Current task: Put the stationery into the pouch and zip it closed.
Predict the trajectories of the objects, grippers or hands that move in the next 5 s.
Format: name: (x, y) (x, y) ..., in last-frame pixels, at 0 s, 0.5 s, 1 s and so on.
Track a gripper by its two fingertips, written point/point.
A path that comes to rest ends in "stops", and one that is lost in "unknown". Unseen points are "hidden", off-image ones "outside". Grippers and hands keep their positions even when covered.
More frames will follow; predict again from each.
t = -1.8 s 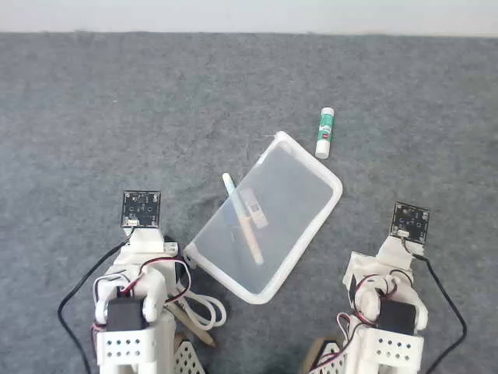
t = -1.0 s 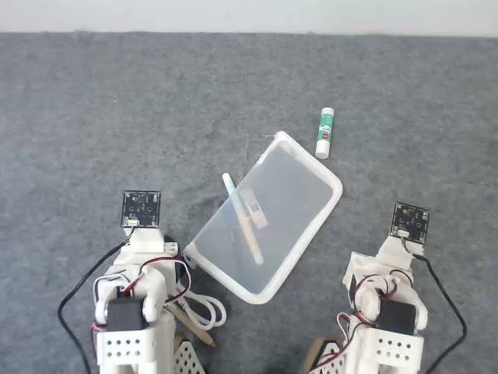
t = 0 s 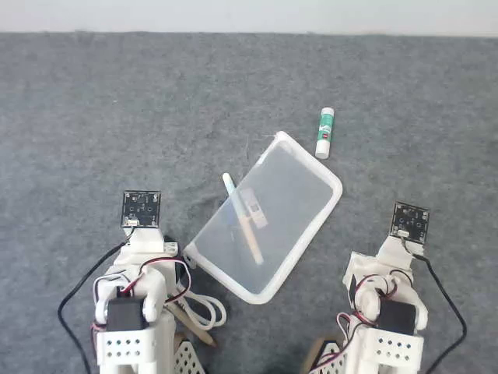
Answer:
white mesh zipper pouch: (265, 218) (265, 218) (265, 218) (265, 218) (265, 218) (265, 218) (265, 218) (265, 218) (265, 218) (271, 208) (279, 196)
green and white glue stick: (325, 133) (325, 133) (325, 133) (325, 133) (325, 133) (325, 133) (325, 133) (325, 133) (325, 133) (327, 128) (330, 122)
left gripper: (163, 236)/(167, 236) (163, 236)/(167, 236) (163, 236)/(167, 236) (163, 236)/(167, 236) (162, 233)/(167, 233) (162, 233)/(167, 233) (161, 233)/(166, 233) (139, 225)/(144, 225) (129, 224)/(134, 223) stops
right gripper: (368, 256)/(373, 257) (368, 256)/(373, 257) (368, 256)/(373, 257) (368, 256)/(373, 257) (366, 256)/(370, 257) (373, 230)/(378, 231) (378, 211)/(383, 210) (320, 220)/(325, 218) (237, 253)/(243, 249) (227, 254)/(243, 239) (236, 246)/(263, 217)

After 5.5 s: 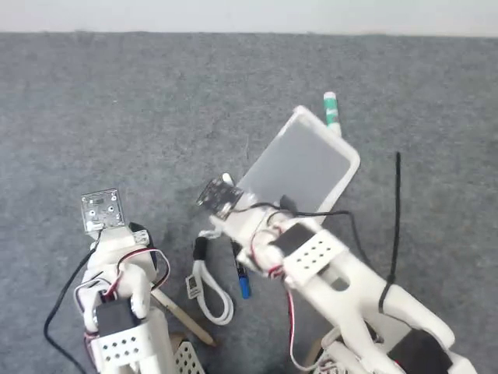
white mesh zipper pouch: (287, 184) (306, 169) (311, 167) (311, 168) (311, 168) (311, 168) (312, 166) (315, 165) (324, 161) (330, 157) (334, 158)
green and white glue stick: (332, 116) (346, 101) (350, 99) stops
left gripper: (128, 224)/(133, 223) (128, 224)/(133, 223) (128, 224)/(133, 223) (128, 224)/(133, 223) (128, 224)/(133, 223) (128, 224)/(133, 223) (128, 224)/(133, 223) (128, 224)/(133, 223) (147, 209)/(155, 209) (169, 196)/(207, 199) (205, 189)/(252, 202)
right gripper: (244, 238)/(283, 196) (271, 223)/(321, 187) (245, 234)/(295, 211) (220, 242)/(267, 224) (216, 241)/(258, 225) (217, 239)/(239, 231) (232, 227)/(245, 222) (250, 215)/(256, 212) (260, 208)/(266, 204) (272, 202)/(280, 197) (278, 206)/(286, 201)

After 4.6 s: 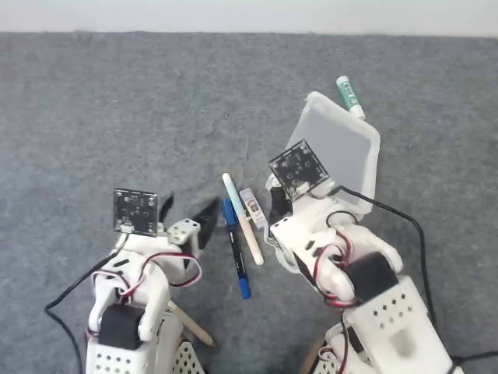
white mesh zipper pouch: (331, 157) (335, 158) (332, 162) (328, 168) (320, 170) (298, 175) (277, 185) (276, 185) (275, 185) (280, 181) (292, 171)
left gripper: (173, 193)/(219, 198) (214, 187)/(260, 202) (226, 185)/(271, 203) (228, 181)/(272, 198) (234, 183)/(264, 194) (223, 181)/(235, 183) (192, 174)/(200, 174) (146, 176)/(173, 168) (114, 178)/(154, 164) (109, 178)/(149, 164) (109, 178)/(149, 164)
right gripper: (275, 201)/(282, 196) (279, 207)/(287, 202) (278, 216)/(286, 211) (272, 223)/(279, 218) (270, 224)/(277, 220) (272, 223)/(282, 218) (277, 222)/(293, 213) (239, 244)/(263, 223) (217, 257)/(245, 228) (219, 254)/(247, 224) (224, 244)/(251, 216)

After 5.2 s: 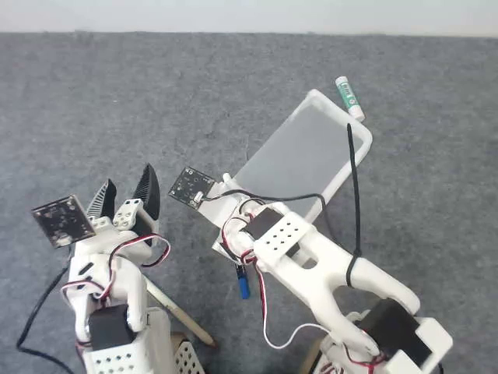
white mesh zipper pouch: (296, 167) (296, 167) (295, 166) (305, 165) (314, 165) (318, 164) (318, 164) (316, 168) (312, 173) (304, 176) (278, 170)
left gripper: (109, 178)/(149, 164) (109, 178)/(149, 164) (109, 178)/(149, 164) (137, 185)/(183, 179) (164, 191)/(218, 195) (186, 193)/(242, 205) (205, 192)/(258, 210) (199, 189)/(254, 206) (205, 190)/(258, 210) (208, 191)/(256, 212) (195, 187)/(226, 200)
right gripper: (226, 240)/(252, 213) (224, 236)/(240, 220) (226, 228)/(233, 223) (240, 224)/(247, 219) (253, 219)/(261, 214) (259, 219)/(266, 214) (259, 221)/(267, 216) (258, 223)/(266, 218) (258, 224)/(265, 219) (258, 224)/(266, 219) (264, 219)/(273, 213)

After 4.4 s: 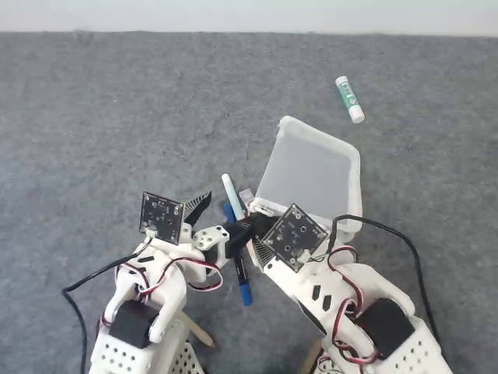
white mesh zipper pouch: (309, 178) (283, 171) (257, 165) (236, 160) (236, 161) (236, 163) (236, 165) (235, 169) (234, 175) (223, 177) (202, 178)
left gripper: (211, 192)/(261, 214) (198, 188)/(232, 203) (185, 183)/(203, 191) (174, 180)/(180, 182) (173, 181)/(187, 183) (171, 181)/(194, 185) (172, 182)/(198, 186) (178, 183)/(186, 185) (180, 189)/(186, 191) (165, 186)/(170, 189) (144, 182)/(150, 185)
right gripper: (257, 225)/(265, 220) (263, 220)/(271, 214) (270, 215)/(278, 209) (276, 209)/(285, 204) (283, 203)/(293, 198) (291, 197)/(300, 192) (295, 197)/(305, 191) (286, 218)/(296, 211) (288, 219)/(322, 192) (306, 204)/(346, 182) (318, 175)/(366, 160)

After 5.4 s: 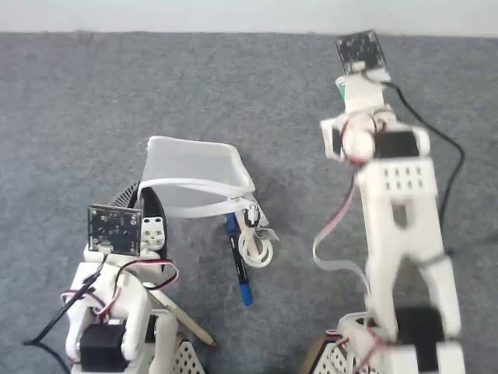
white mesh zipper pouch: (198, 178) (198, 178) (198, 178) (198, 178) (198, 178) (198, 178) (198, 179) (197, 179) (196, 180) (191, 178) (184, 168)
green and white glue stick: (350, 100) hidden (350, 100) (348, 101) hidden (351, 154) (343, 158) (332, 163) (329, 167) (330, 167) (338, 150)
left gripper: (140, 182)/(146, 185) (140, 182)/(146, 185) (140, 182)/(146, 185) (140, 183)/(146, 186) (140, 183)/(146, 186) (140, 183)/(146, 186) (140, 184)/(146, 187) (140, 185)/(146, 188) (139, 184)/(145, 187) (135, 178)/(142, 181) (127, 153)/(134, 155)
right gripper: (334, 127)/(379, 117) (335, 108)/(373, 100) (344, 108)/(380, 101) (341, 109)/(367, 102) (342, 119)/(363, 113) (339, 144)/(359, 138) (329, 157)/(351, 151) (317, 159)/(342, 153) (316, 162)/(335, 157) (317, 158)/(333, 153) (324, 139)/(342, 135)

